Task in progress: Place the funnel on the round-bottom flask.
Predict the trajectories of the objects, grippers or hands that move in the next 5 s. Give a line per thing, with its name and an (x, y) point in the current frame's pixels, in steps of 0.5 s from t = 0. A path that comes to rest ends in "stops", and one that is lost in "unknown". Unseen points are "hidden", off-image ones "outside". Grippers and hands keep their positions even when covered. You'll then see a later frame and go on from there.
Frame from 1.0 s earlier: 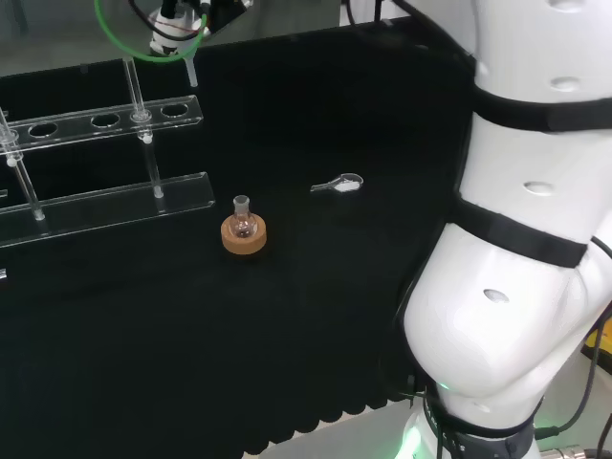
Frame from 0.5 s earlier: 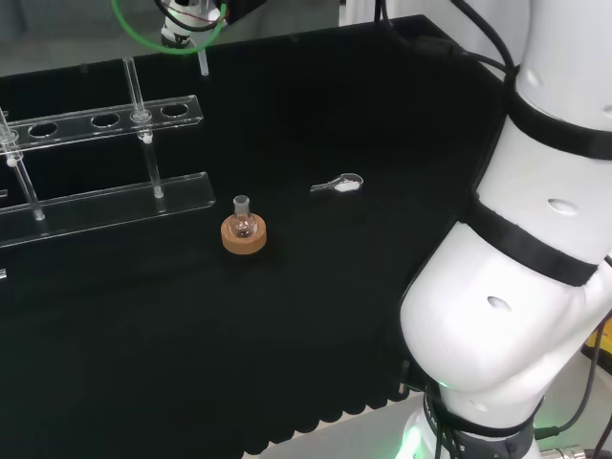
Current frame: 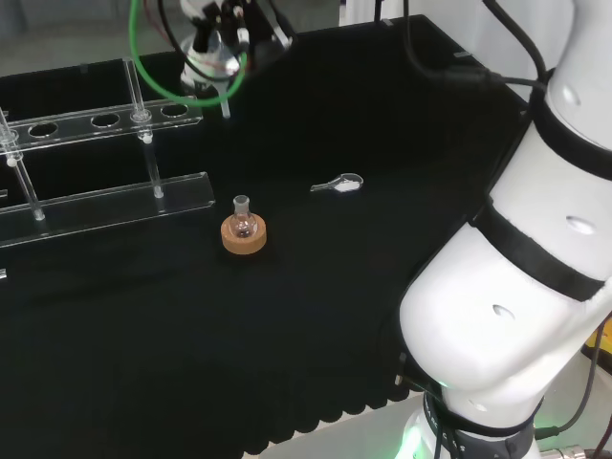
translucent plastic funnel: (217, 71) (215, 102) (218, 123) (223, 141) (226, 154) (230, 163) (235, 174) (233, 176) (234, 177) (236, 180) (239, 183)
robot's hand: (207, 66) (204, 99) (208, 118) (213, 141) (216, 145) (222, 158) (227, 171) (222, 166) (225, 169) (224, 175) (228, 181)

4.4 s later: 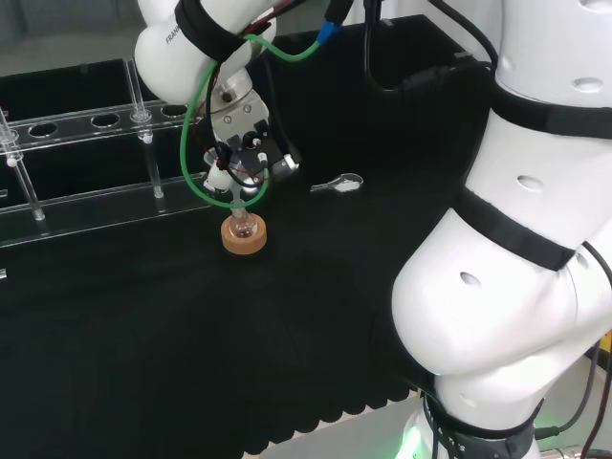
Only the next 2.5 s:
robot's hand: (224, 174) (226, 178) (230, 173) (223, 173) (214, 162) (216, 139)

